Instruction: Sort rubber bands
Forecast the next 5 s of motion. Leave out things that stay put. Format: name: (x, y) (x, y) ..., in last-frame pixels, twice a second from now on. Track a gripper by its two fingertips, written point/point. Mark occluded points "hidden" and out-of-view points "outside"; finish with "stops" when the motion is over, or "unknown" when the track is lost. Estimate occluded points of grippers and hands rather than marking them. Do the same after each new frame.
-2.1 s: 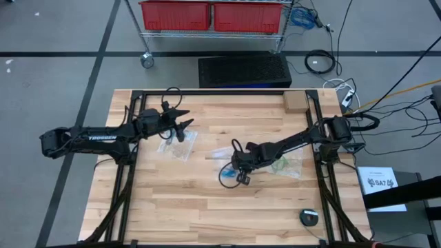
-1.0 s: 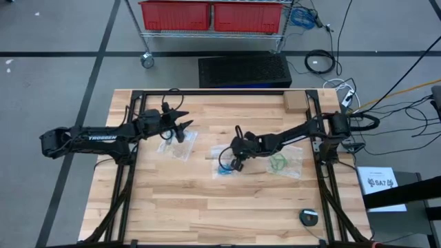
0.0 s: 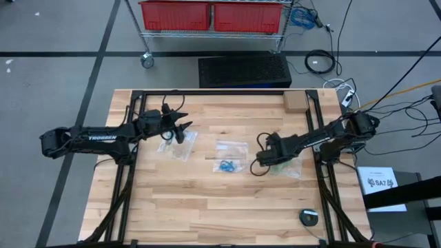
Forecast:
clear bag of teal rubber bands: (177, 144) (177, 144) (177, 144) (177, 144) (181, 142) (183, 141) (185, 144) (187, 148) (188, 152) (196, 143) (205, 131)
robot's left gripper: (188, 114)/(192, 122) (188, 122)/(191, 130) (185, 138)/(186, 141) (181, 143)/(181, 143) (193, 145)/(193, 145) (188, 128)/(188, 129) (199, 123)/(199, 124) (195, 110)/(195, 111) (191, 105)/(192, 106) (189, 110)/(190, 111) (193, 117)/(193, 118)
robot's right gripper: (278, 147)/(278, 147) (267, 148)/(267, 148) (259, 150)/(260, 150) (246, 154)/(246, 154) (244, 153)/(244, 153) (232, 149)/(232, 148) (205, 141)/(209, 136) (193, 137)/(198, 133) (192, 138)/(193, 137) (199, 126)/(199, 126) (204, 124)/(204, 124)

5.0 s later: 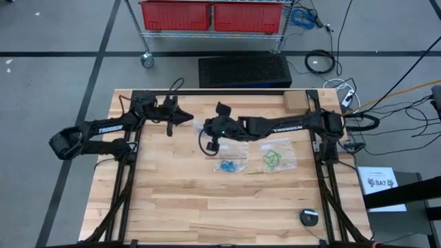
clear bag of teal rubber bands: (205, 131) (206, 132) (207, 132) (208, 133) (207, 134) (205, 136) (204, 136) (199, 138) (198, 138) (196, 138) (194, 137)
robot's left gripper: (193, 117)/(193, 118) (195, 120)/(194, 126) (199, 123)/(197, 130) (200, 123)/(200, 126) (200, 127)/(200, 127) (200, 130)/(200, 130) (200, 130)/(200, 130) (200, 130)/(200, 130) (198, 128)/(198, 128) (195, 131)/(195, 131) (181, 120)/(181, 120)
robot's right gripper: (204, 124)/(204, 124) (212, 124)/(212, 124) (211, 125)/(211, 125) (211, 125)/(211, 125) (207, 129)/(208, 126) (201, 133)/(202, 127) (201, 129)/(201, 129) (208, 131)/(208, 131) (224, 135)/(224, 134) (228, 135)/(229, 134) (231, 135)/(232, 131)

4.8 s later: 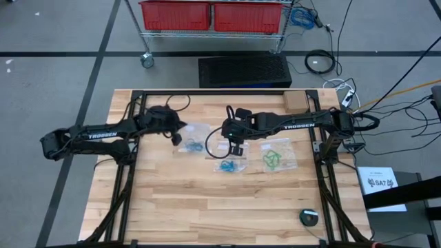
clear bag of teal rubber bands: (194, 138) (194, 135) (195, 135) (194, 140) (190, 153) (189, 156) stops
clear bag of blue rubber bands: (231, 157) (231, 157) (231, 157) (231, 157) (231, 157) (232, 155) (233, 154) (233, 154) (226, 146) (223, 143) (223, 143)
robot's left gripper: (188, 126)/(188, 126) (179, 120)/(181, 124) (190, 130)/(191, 132) (191, 145)/(191, 145) (187, 161)/(187, 161) (190, 158)/(190, 158) (191, 156)/(191, 156) (190, 154)/(190, 155) stops
robot's right gripper: (230, 135)/(231, 131) (233, 136)/(233, 133) (247, 135)/(247, 135) (250, 140)/(250, 140) (253, 148)/(253, 148) (243, 152)/(243, 152) (238, 139)/(238, 139) (237, 145)/(237, 145) (228, 140)/(228, 140) (240, 154)/(240, 154) (231, 157)/(235, 148)

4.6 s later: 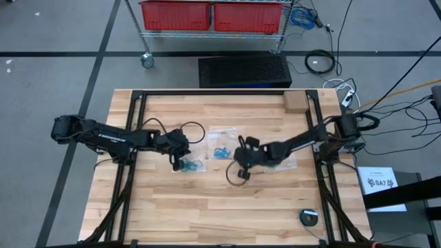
clear bag of blue rubber bands: (223, 143) (223, 143) (223, 142) (222, 141) (222, 141) (221, 140) (220, 140) (221, 139) (225, 142) (229, 151) (229, 154)
robot's right gripper: (238, 158)/(238, 157) (231, 157)/(236, 148) (234, 147)/(236, 143) (231, 152)/(235, 145) (235, 150)/(235, 149) (230, 152)/(234, 144) (237, 150)/(237, 149) (233, 152)/(235, 146) (234, 146)/(234, 145) (237, 167)/(237, 166) (243, 166)/(243, 157)

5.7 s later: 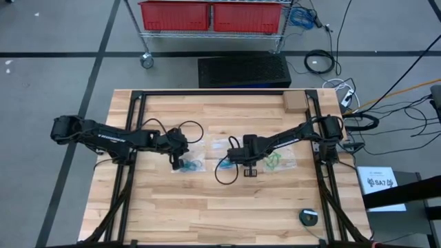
clear bag of teal rubber bands: (189, 156) (175, 157) (167, 157) (167, 157) (167, 157) (167, 157) (167, 157) (167, 157) (174, 156) (178, 154) (179, 154)
clear bag of blue rubber bands: (228, 154) (209, 156) (205, 158) (207, 158) (207, 158) (210, 156) (216, 156) stops
clear bag of green rubber bands: (278, 155) (278, 155) (278, 155) (278, 155) (278, 155) (278, 155) (278, 155) (278, 155) (270, 156) (262, 158) (258, 157)
robot's left gripper: (188, 151)/(188, 151) (188, 151)/(188, 151) (199, 156)/(199, 156) (203, 159)/(203, 159) (203, 157)/(203, 157) (207, 155)/(207, 155) (203, 150)/(203, 150) (178, 158)/(178, 158) (187, 158)/(187, 158) (191, 153)/(191, 153) (196, 143)/(196, 143)
robot's right gripper: (248, 159)/(248, 155) (232, 159)/(232, 159) (226, 162)/(226, 162) (218, 163)/(218, 163) (215, 158)/(215, 158) (221, 163)/(221, 163) (230, 159)/(230, 159) (265, 155)/(265, 154) (265, 162)/(265, 162) (252, 163)/(252, 163) (254, 148)/(254, 148)

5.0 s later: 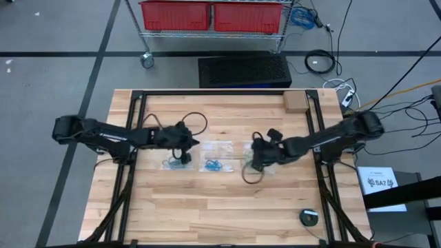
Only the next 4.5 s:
robot's left gripper: (196, 143)/(196, 143) (199, 126)/(199, 126) (185, 122)/(185, 122) (179, 125)/(179, 125) (178, 126)/(178, 126) (172, 127)/(172, 127) stops
robot's right gripper: (254, 148)/(254, 148) (256, 136)/(256, 136) (274, 126)/(274, 126) (278, 122)/(278, 122) (278, 124)/(278, 124) (282, 124)/(282, 124) (279, 127)/(279, 127) stops

